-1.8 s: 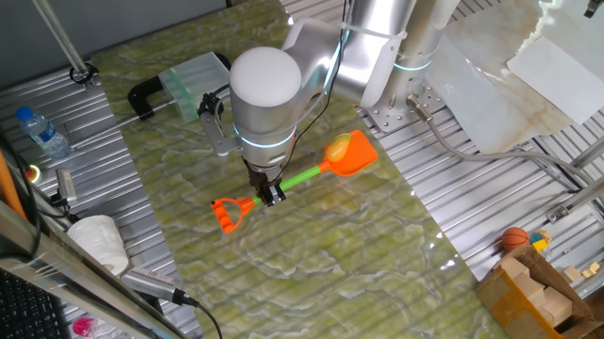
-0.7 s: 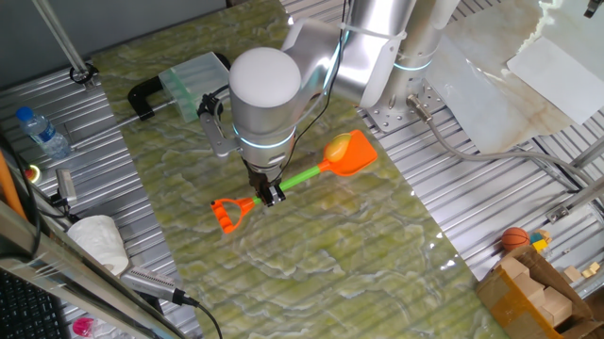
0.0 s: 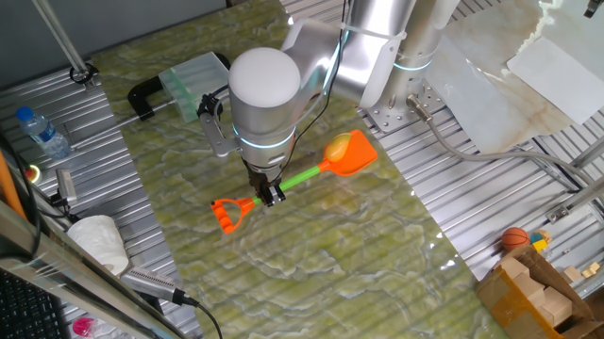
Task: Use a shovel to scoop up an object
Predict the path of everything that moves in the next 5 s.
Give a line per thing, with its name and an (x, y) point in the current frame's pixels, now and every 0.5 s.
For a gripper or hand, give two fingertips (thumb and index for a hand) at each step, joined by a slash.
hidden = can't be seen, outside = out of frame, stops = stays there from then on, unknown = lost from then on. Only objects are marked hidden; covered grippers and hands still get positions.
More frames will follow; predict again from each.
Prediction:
orange and green toy shovel: (298, 179) (298, 179) (298, 179) (298, 182) (297, 185) (298, 195) (299, 203) (300, 209) (300, 213) (299, 216) (299, 218)
yellow toy mango: (338, 148) (338, 148) (338, 149) (337, 150) (337, 152) (337, 162) (338, 171) (338, 177) (337, 182) (337, 185) (337, 187)
gripper: (265, 199)/(263, 194) (265, 199)/(263, 194) (265, 200)/(263, 194) (266, 199)/(263, 194) (265, 202)/(262, 197) (266, 213)/(263, 208) (266, 224)/(264, 219) (268, 230)/(265, 224) (268, 232)/(266, 227) (268, 236)/(265, 231) (268, 241)/(265, 236)

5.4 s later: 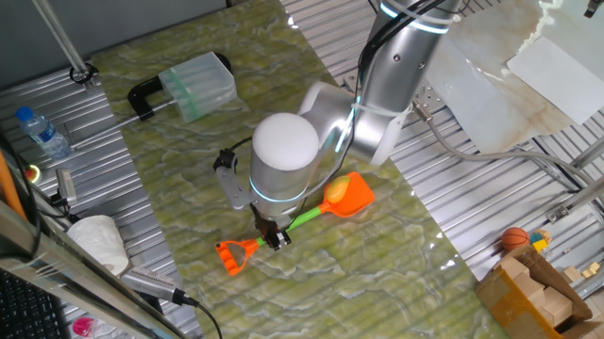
white paper sheet: (560, 81) (560, 81) (560, 81) (560, 81) (560, 74) (563, 46) (569, 42) hidden hidden hidden hidden
human hand: outside outside outside outside (595, 56)/(572, 61) (599, 32)/(579, 40) (598, 27)/(581, 33) outside outside outside outside
gripper: (268, 240)/(266, 235) (269, 243)/(266, 238) (269, 245)/(265, 239) (269, 243)/(265, 236) (269, 225)/(261, 212) (270, 184)/(266, 180) (266, 163)/(266, 163) (252, 170)/(252, 170) stops

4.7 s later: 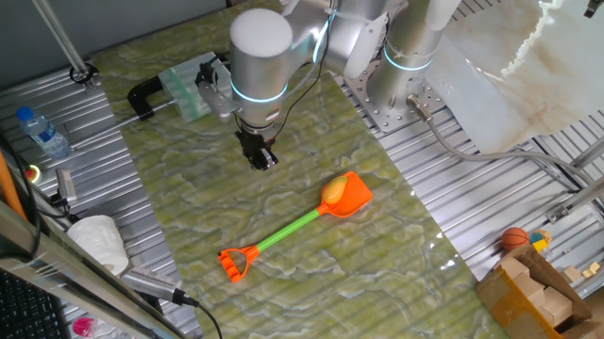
gripper: (255, 168)/(255, 168) (254, 164)/(254, 164) (243, 137)/(243, 137) (238, 123)/(238, 123) stops

